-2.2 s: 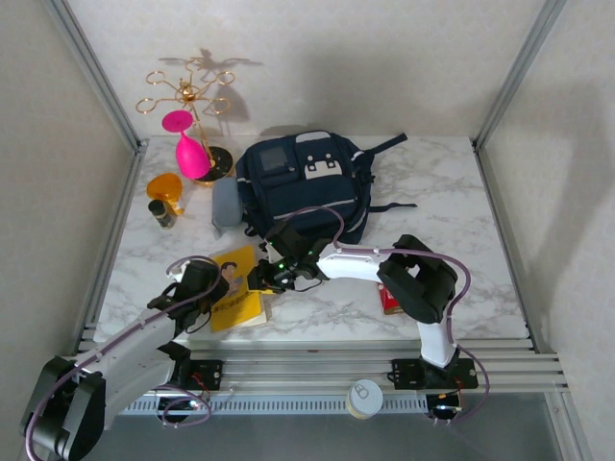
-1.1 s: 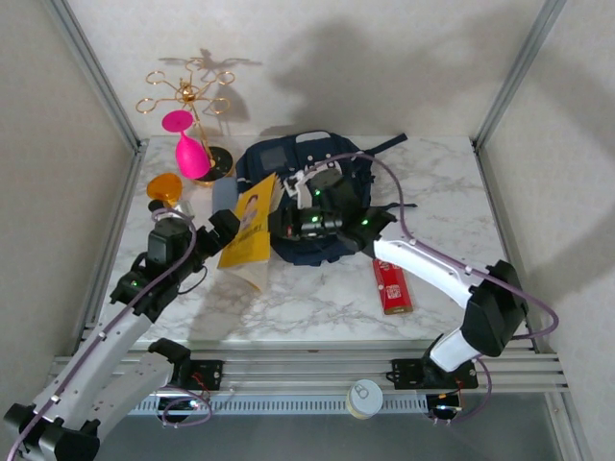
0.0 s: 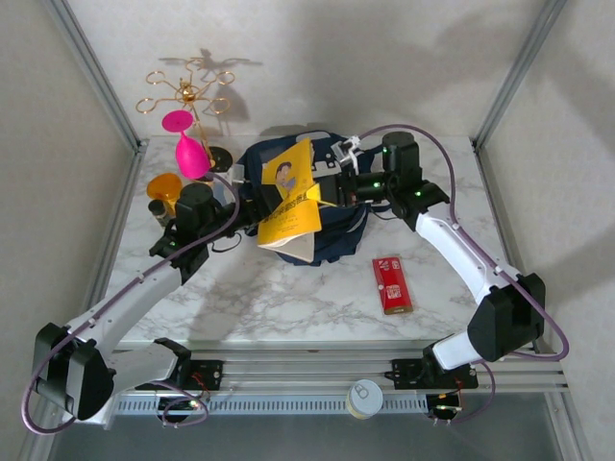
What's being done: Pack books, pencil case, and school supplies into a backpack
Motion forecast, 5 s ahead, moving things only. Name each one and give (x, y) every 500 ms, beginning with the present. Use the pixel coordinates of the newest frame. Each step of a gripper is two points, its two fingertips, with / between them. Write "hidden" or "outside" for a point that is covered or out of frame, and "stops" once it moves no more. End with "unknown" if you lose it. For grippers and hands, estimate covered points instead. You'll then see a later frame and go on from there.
yellow book: (289, 196) (292, 190) (309, 193) (330, 187) (382, 185) (420, 193) (418, 201) (408, 209) (347, 217) (321, 215) (315, 209)
navy blue backpack: (306, 195) (306, 195) (306, 195) (306, 195) (306, 195) (306, 195) (306, 194) (306, 194) (310, 204) stops
left gripper: (286, 192)/(283, 200) (286, 194)/(283, 200) (301, 196)/(296, 205) (311, 188)/(309, 202) (332, 197)/(331, 212) (354, 237)/(346, 247) (347, 228)/(344, 230) (345, 216)/(342, 219) (339, 202)/(335, 205) (336, 196)/(332, 199) (336, 195)/(332, 198)
right gripper: (307, 192)/(309, 198) (320, 196)/(322, 201) (332, 192)/(335, 197) (349, 190)/(351, 195) (394, 193)/(395, 197) (427, 201)/(429, 206) (425, 207)/(427, 212) (415, 216)/(417, 221) (356, 219)/(358, 223) (331, 217)/(333, 222) (333, 220)/(335, 227)

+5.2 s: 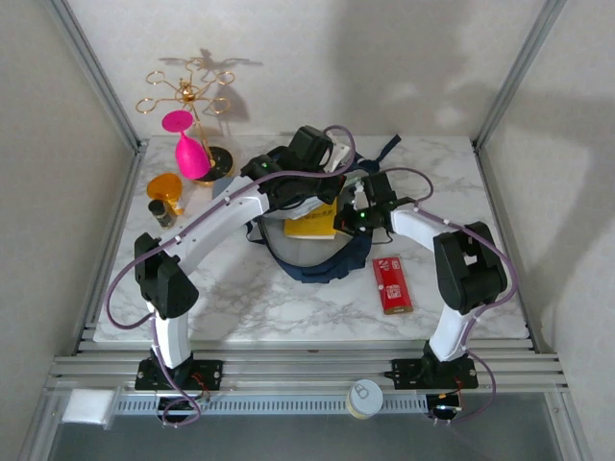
yellow book: (313, 206) (312, 198) (310, 192) hidden hidden hidden hidden hidden hidden hidden hidden
navy blue backpack: (311, 208) (311, 206) (311, 206) (316, 202) (321, 197) (322, 192) (326, 185) (328, 182) stops
left gripper: (336, 195)/(332, 198) (338, 195)/(334, 198) (345, 198)/(341, 201) (354, 189)/(351, 198) (363, 180)/(361, 195) (284, 189)/(291, 202) (279, 205)/(285, 216) (283, 212)/(287, 219) (282, 217)/(284, 221) (283, 216)/(285, 220) (286, 212)/(289, 216)
right gripper: (333, 221)/(336, 229) (336, 223)/(338, 229) (325, 218)/(327, 224) (348, 219)/(349, 227) (372, 220)/(372, 230) (350, 232)/(348, 245) (349, 222)/(348, 235) (324, 221)/(325, 235) (295, 226)/(296, 238) (286, 224)/(289, 234) (297, 230)/(298, 240)

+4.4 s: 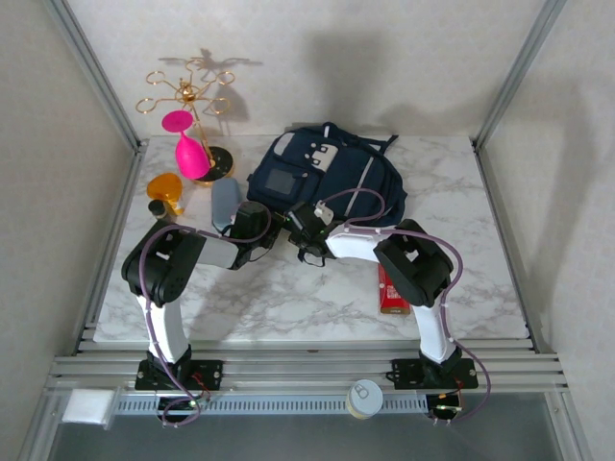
navy blue backpack: (328, 181) (330, 181) (342, 188) (336, 191) (331, 193) (330, 193) (323, 195) (317, 197) stops
left gripper: (283, 217)/(284, 221) (284, 212)/(287, 216) (293, 212)/(295, 215) (282, 206)/(283, 208) (273, 187)/(276, 199) (311, 230)/(305, 255) (297, 229)/(290, 250) (289, 230)/(282, 248) (305, 236)/(297, 258) (309, 241)/(304, 254) (292, 231)/(290, 236)
right gripper: (284, 224)/(287, 233) (292, 227)/(294, 237) (315, 244)/(315, 250) (318, 251)/(319, 257) (320, 255)/(321, 261) (318, 255)/(319, 261) (325, 258)/(326, 265) (329, 261)/(330, 268) (323, 262)/(324, 269) stops

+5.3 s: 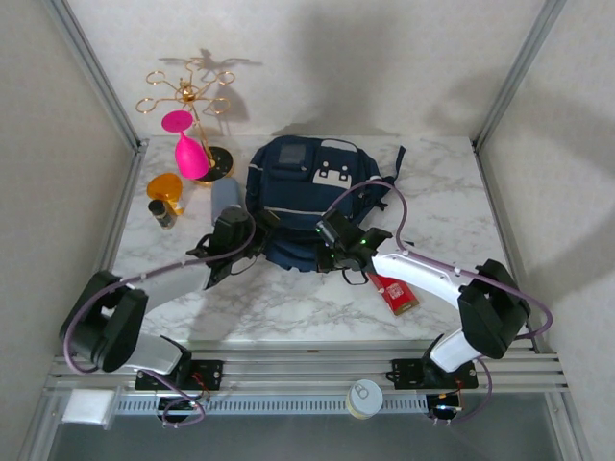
left gripper: (277, 219)/(276, 224) (275, 222)/(274, 227) (273, 225)/(272, 230) (273, 228)/(271, 234) (279, 230)/(275, 240) (284, 231)/(278, 246) (296, 231)/(290, 247) (317, 226)/(312, 240) (327, 232)/(321, 255) (325, 238)/(319, 262) (303, 242)/(299, 258)
right gripper: (317, 262)/(318, 269) (324, 256)/(325, 263) (330, 250)/(331, 257) (337, 245)/(338, 252) (345, 244)/(346, 251) (353, 244)/(354, 251) (356, 245)/(357, 251) (351, 246)/(352, 253) (349, 246)/(350, 253) stops

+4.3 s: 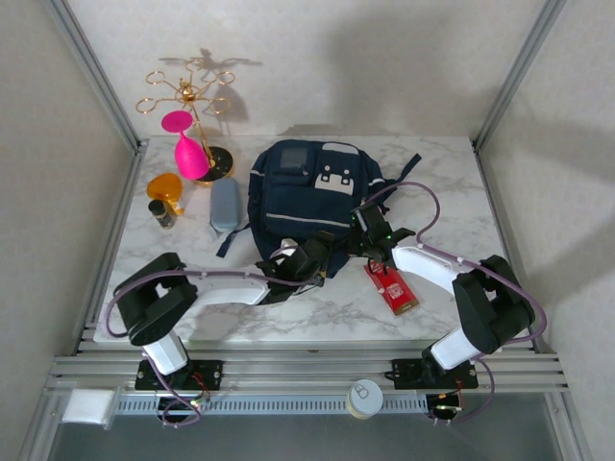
left gripper: (333, 236)/(327, 264) (312, 240)/(307, 260) (291, 244)/(287, 255) (282, 241)/(277, 252) (291, 232)/(283, 249) (294, 230)/(288, 245) (294, 230)/(289, 244) (295, 230)/(290, 242) (299, 218)/(294, 231) (298, 196)/(295, 207) (306, 237)/(304, 252)
right gripper: (348, 246)/(349, 253) (346, 244)/(347, 251) (344, 243)/(345, 250) (342, 235)/(343, 245) (332, 217)/(337, 230) (324, 204)/(332, 215) (329, 201)/(336, 211) (335, 197)/(342, 206) (345, 194)/(352, 204) (346, 200)/(358, 212) (336, 209)/(346, 219)

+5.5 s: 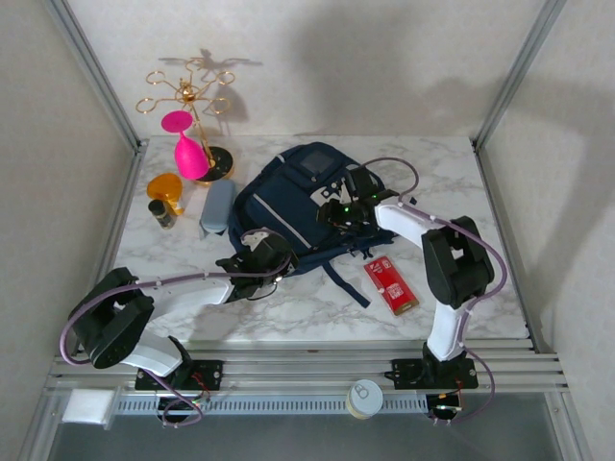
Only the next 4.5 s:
navy blue backpack: (307, 211) (308, 210) (328, 207) stops
left gripper: (296, 257)/(293, 265) (286, 247)/(283, 254) (284, 217)/(281, 228) (316, 214)/(311, 237) (351, 223)/(347, 244) (356, 222)/(350, 239) (350, 218)/(344, 235) (332, 216)/(327, 234) (320, 223)/(317, 238) (309, 229)/(306, 241)
right gripper: (318, 215)/(325, 223) (322, 213)/(330, 222) (332, 205)/(344, 219) (333, 199)/(343, 215) (336, 198)/(345, 214) (338, 197)/(347, 213) (337, 196)/(347, 213) (338, 199)/(350, 220) (341, 212)/(356, 237) (344, 225)/(363, 254)

